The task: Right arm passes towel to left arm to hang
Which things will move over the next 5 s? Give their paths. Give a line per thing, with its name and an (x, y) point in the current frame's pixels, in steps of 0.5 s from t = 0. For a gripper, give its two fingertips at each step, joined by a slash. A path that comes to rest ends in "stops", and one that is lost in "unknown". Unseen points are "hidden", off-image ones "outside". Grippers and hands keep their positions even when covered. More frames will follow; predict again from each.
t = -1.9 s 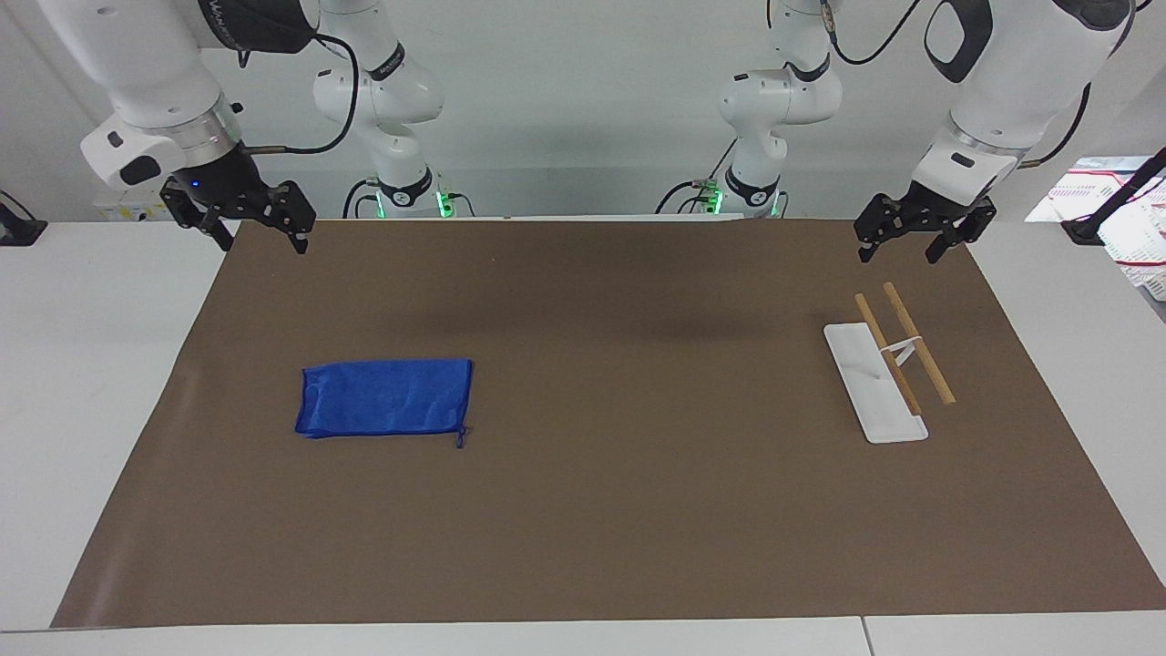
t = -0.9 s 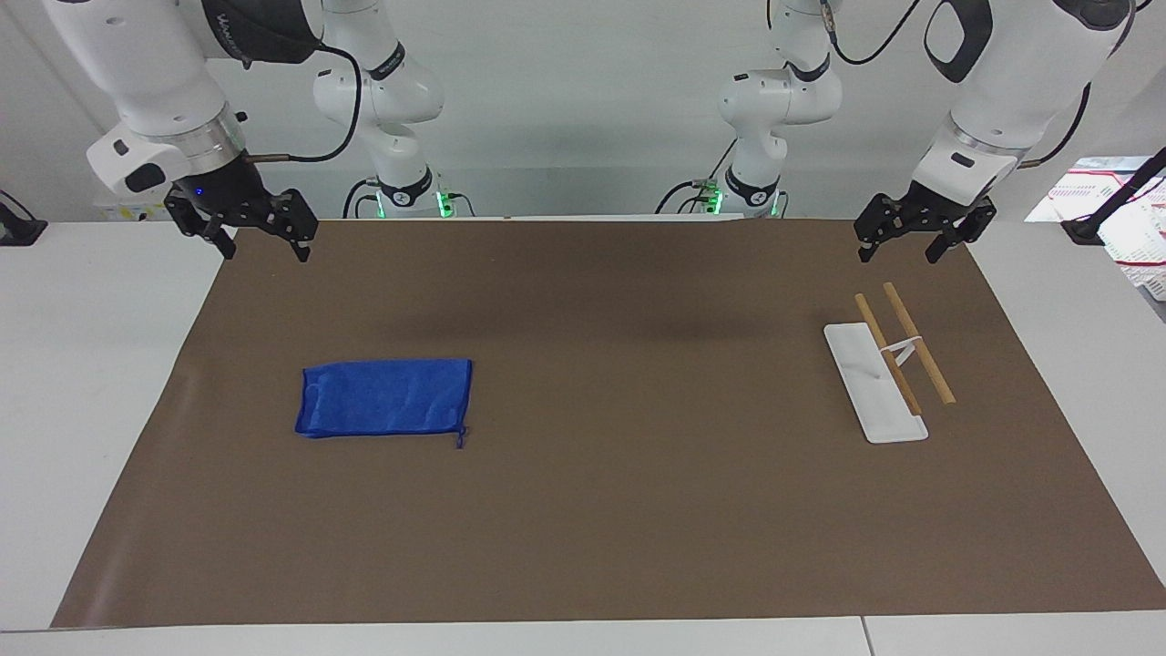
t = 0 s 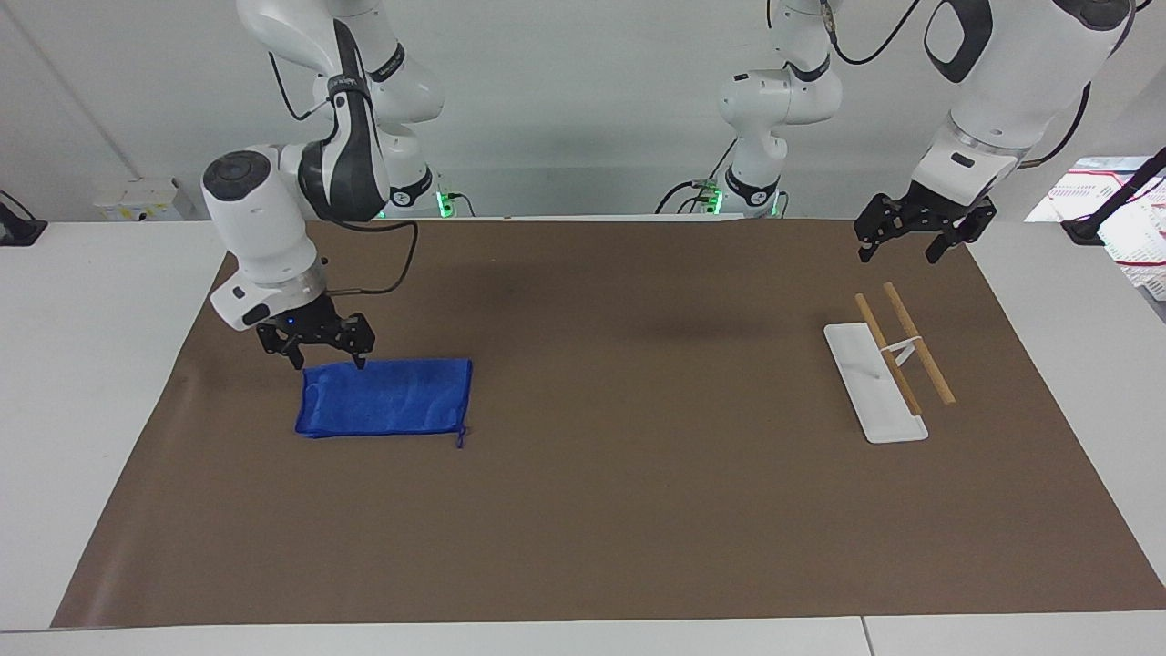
blue towel: (384, 397) (384, 397) (384, 397) (384, 399) (394, 399) (424, 380) (541, 352) (651, 330) (711, 298) stops
robot's left gripper: (867, 257)/(929, 257) (867, 257)/(929, 257) (867, 257)/(929, 257) (867, 257)/(929, 257) (867, 257)/(929, 257) (867, 257)/(929, 257) (864, 258)/(926, 258) (812, 276)/(861, 269) (789, 310)/(797, 279) (748, 332)/(736, 290) (736, 350)/(723, 322)
robot's right gripper: (305, 369)/(362, 368) (332, 386)/(383, 384) (342, 395)/(390, 392) (359, 399)/(374, 398) (366, 384)/(374, 383) (426, 355)/(434, 355) (543, 336)/(548, 337) (647, 312)/(651, 313) (703, 280)/(706, 281) stops

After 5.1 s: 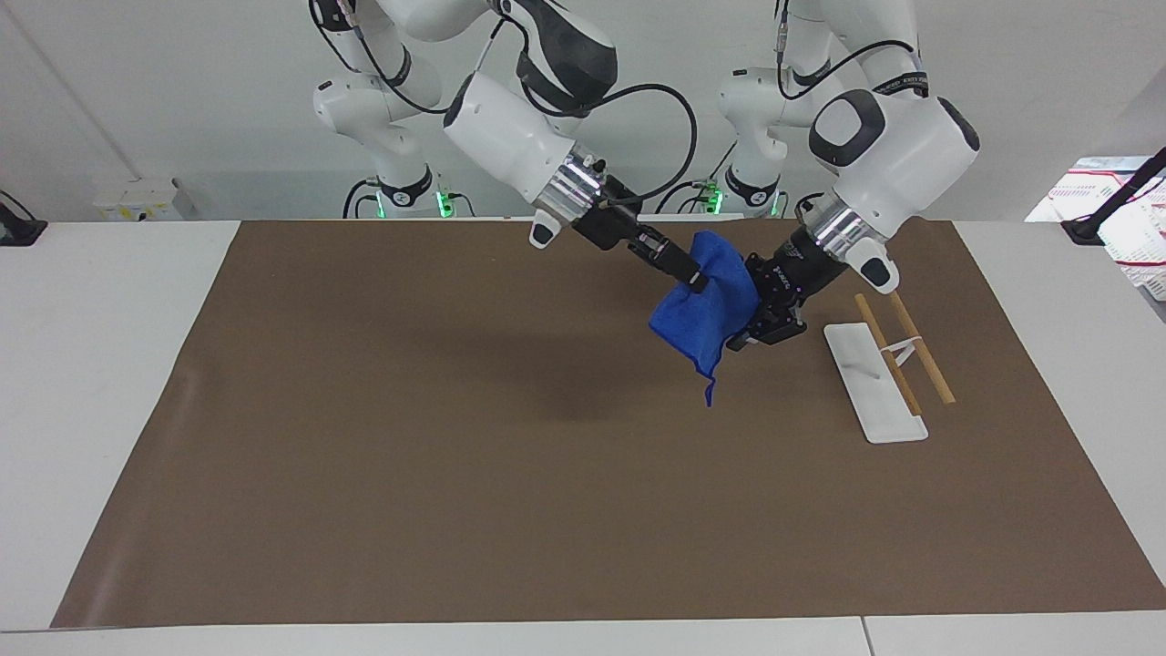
blue towel: (707, 304) (712, 314) (739, 334) (795, 339) (822, 331) (894, 336) (918, 334) (914, 339) (901, 346) (891, 355) (891, 355)
robot's left gripper: (734, 348)/(724, 326) (739, 341)/(739, 340) (763, 338)/(763, 337) (805, 324)/(805, 323) (849, 321)/(848, 320) (937, 323)/(936, 322) (993, 316)/(992, 316) (973, 322)/(972, 321) (949, 327)/(948, 326) (959, 335)/(930, 311) (985, 334)/(949, 298)
robot's right gripper: (703, 287)/(707, 289) (703, 287)/(706, 289) (649, 320)/(673, 322) (521, 367)/(565, 362) (420, 371)/(473, 367) (358, 320)/(417, 321) (284, 267)/(349, 273) (238, 251)/(302, 259) (235, 244)/(302, 251) stops

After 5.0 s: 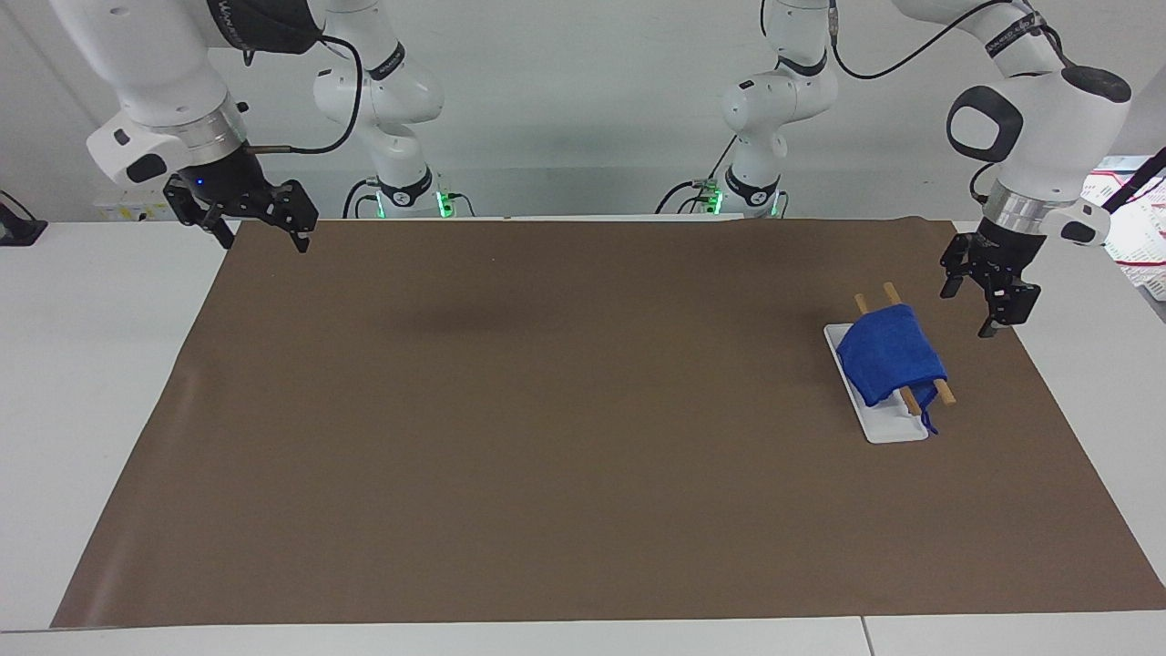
robot's left gripper: (986, 334)/(949, 298) (921, 342)/(920, 308) (813, 333)/(852, 315) (833, 289)/(890, 287) (866, 254)/(929, 256) stops

